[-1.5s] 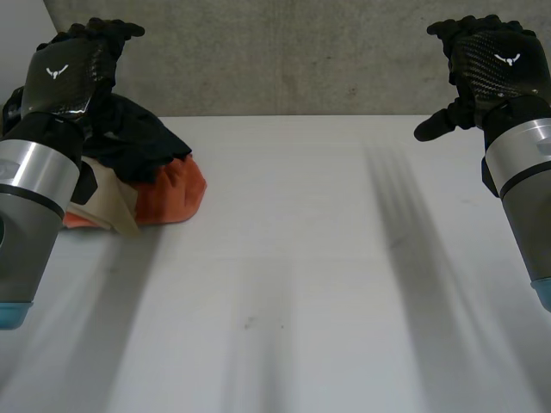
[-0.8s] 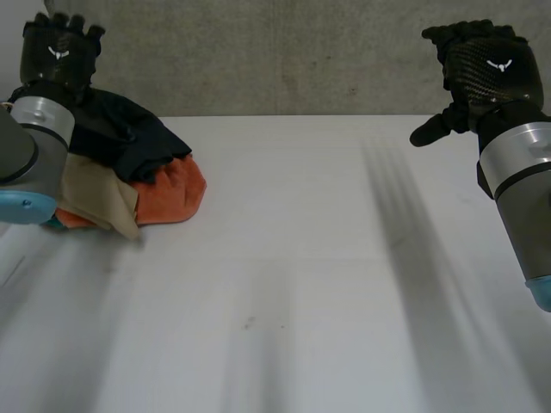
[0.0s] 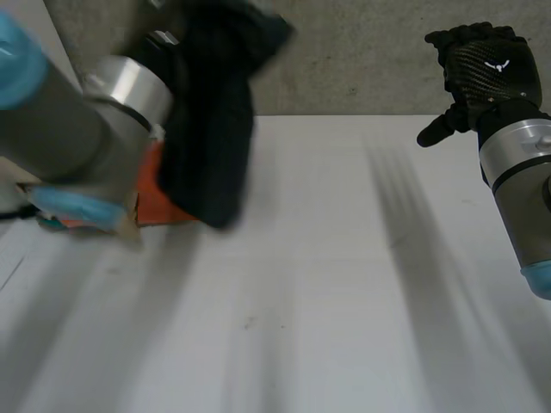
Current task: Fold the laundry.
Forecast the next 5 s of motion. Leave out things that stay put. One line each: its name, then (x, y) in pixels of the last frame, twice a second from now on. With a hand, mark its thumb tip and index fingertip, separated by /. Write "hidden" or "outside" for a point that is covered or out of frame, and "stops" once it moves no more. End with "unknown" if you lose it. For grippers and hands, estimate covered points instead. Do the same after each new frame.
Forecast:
dark navy shorts: (215, 99) (263, 156) (311, 214) (325, 203) (327, 211) (331, 211) (325, 234) (318, 257) (314, 271) (314, 271) (309, 253)
left robot hand: (222, 30)/(229, 4) (243, 114)/(253, 88) (264, 198)/(278, 171) (297, 184)/(314, 155) (246, 165)/(257, 140) (198, 195)/(208, 141) (197, 183)/(206, 145) (197, 171)/(204, 150) (194, 184)/(204, 160) (195, 211)/(208, 175) (201, 207)/(211, 182)
right robot hand: (420, 142)/(427, 39) (413, 189)/(413, 118) (406, 236)/(398, 197) (410, 153)/(396, 116) (420, 189)/(407, 119) (310, 237)/(298, 200) (323, 221)/(309, 181) (336, 205)/(320, 163) (309, 250)/(287, 197) (244, 334)/(211, 271) (223, 336)/(189, 279)

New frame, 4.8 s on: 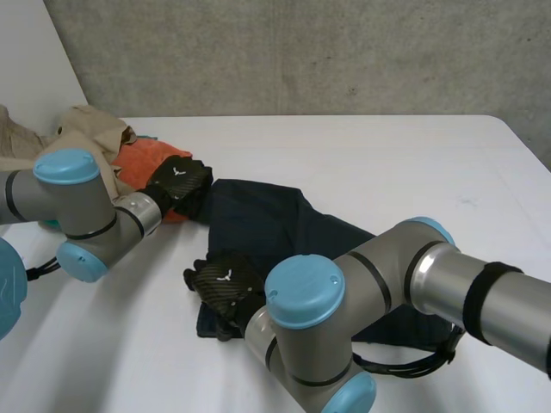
dark navy shorts: (314, 271) (301, 227) (288, 182) (275, 138) (309, 205) (321, 231) (318, 230) (320, 234) (330, 246) (340, 258) (336, 250)
left robot hand: (201, 207)/(211, 182) outside outside outside (176, 46)/(168, 0) (190, 109)/(188, 68) (214, 216)/(222, 181) (230, 267)/(243, 237) (231, 234)/(244, 206) (232, 202)/(244, 175) (232, 182)/(256, 108)
right robot hand: (223, 336)/(189, 279) outside outside outside (412, 88)/(426, 0) (417, 142)/(421, 65) (425, 232)/(411, 174) (434, 278)/(411, 233) (444, 256)/(424, 219) (455, 234)/(437, 205) (443, 198)/(423, 127)

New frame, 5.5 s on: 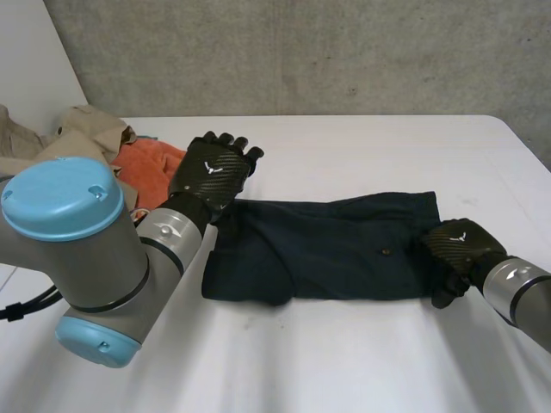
dark navy shorts: (336, 250) (366, 254) (341, 260) (317, 266) (312, 267) (312, 268) (362, 221) (465, 173) (513, 166) stops
left robot hand: (234, 232)/(260, 152) (235, 234)/(266, 151) (256, 230)/(285, 146) (277, 226)/(304, 141) (295, 232)/(335, 143) (312, 241)/(369, 147) (319, 236)/(383, 141) (325, 227)/(391, 132) (324, 211)/(387, 112) (158, 150)/(181, 66) (92, 146)/(97, 109)
right robot hand: (437, 303)/(420, 247) (472, 251)/(457, 221) (425, 249)/(405, 195) (378, 246)/(354, 169) (370, 261)/(345, 190) (371, 280)/(348, 223) (413, 237)/(398, 189) outside outside (455, 227)/(419, 153) (447, 254)/(406, 181)

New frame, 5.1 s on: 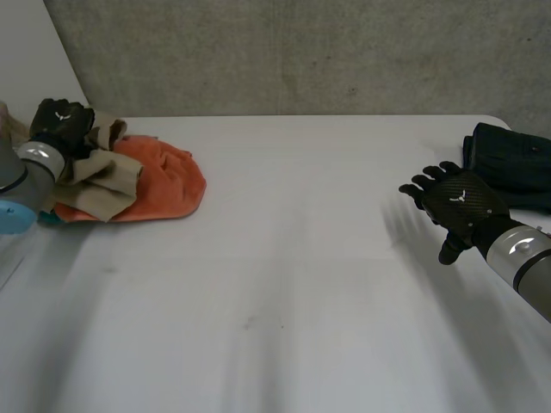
khaki shorts: (69, 163) (267, 69) (312, 147) (357, 225) (351, 253) (310, 243) (305, 228) (305, 227) (310, 237) (309, 235) (307, 232)
left robot hand: (90, 150)/(93, 123) outside outside (334, 304)/(378, 236) (312, 259)/(345, 207) (258, 206)/(271, 169) (233, 190)/(236, 155) (210, 196)/(214, 147) (212, 253)/(228, 188) (235, 305)/(256, 250) (225, 285)/(247, 228)
right robot hand: (444, 261)/(402, 188) (446, 259)/(405, 186) (456, 260)/(419, 185) (466, 260)/(433, 185) (453, 268)/(421, 198) (411, 267)/(378, 205) (405, 210)/(376, 166) (412, 197)/(381, 153) (429, 239)/(393, 186) (431, 260)/(396, 216) (427, 249)/(398, 210)

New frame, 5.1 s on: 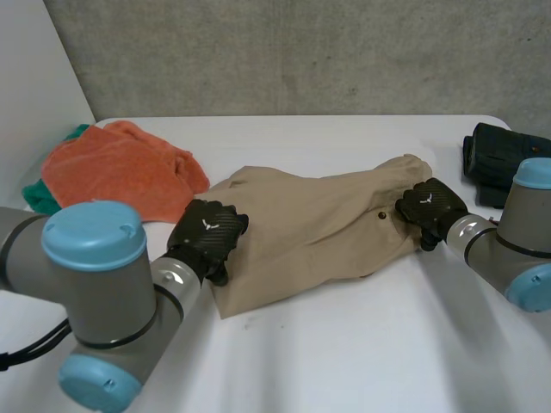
khaki shorts: (307, 231) (307, 231) (306, 226) (304, 197) (301, 116) (323, 202) (327, 241) (327, 241) (330, 246) (330, 254) (331, 242)
left robot hand: (222, 281)/(244, 223) (232, 330)/(257, 262) (229, 284)/(247, 235) (207, 203)/(218, 172) (140, 14)/(147, 7) (205, 76)/(213, 45) (184, 115)/(185, 39) (241, 359)/(263, 288) (228, 355)/(253, 300) (217, 354)/(248, 300) (227, 295)/(257, 229)
right robot hand: (426, 247)/(399, 209) (421, 242)/(396, 206) (418, 238)/(396, 206) (439, 189)/(421, 162) (503, 28)/(495, 12) (445, 105)/(437, 73) (429, 171)/(396, 98) (464, 291)/(420, 246) (473, 284)/(436, 249) (478, 286)/(444, 250) (462, 276)/(429, 228)

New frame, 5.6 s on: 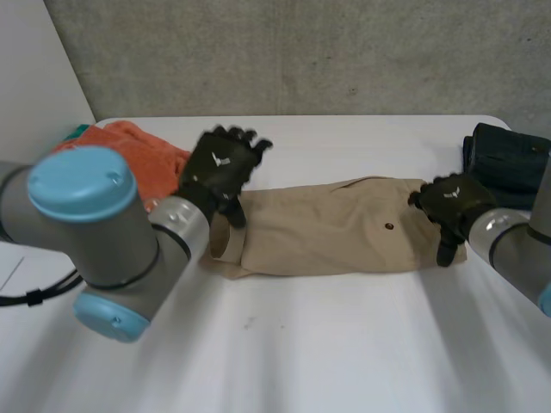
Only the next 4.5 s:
khaki shorts: (331, 228) (328, 229) (347, 233) (345, 237) (317, 240) (310, 245) (303, 245) (294, 242) (358, 207) (470, 150)
left robot hand: (239, 224)/(268, 144) (223, 247)/(235, 176) (196, 235)/(207, 156) (221, 207)/(237, 121) (278, 179)/(298, 93) (266, 281)/(275, 211) (276, 255)/(301, 178) (292, 219)/(337, 133) (295, 197)/(350, 106) (291, 187)/(345, 91)
right robot hand: (443, 263)/(411, 200) (444, 258)/(422, 215) (450, 219)/(432, 189) (431, 199)/(413, 154) (388, 204)/(368, 129) (364, 262)/(338, 198) (355, 265)/(328, 205) (335, 263)/(308, 205) outside outside

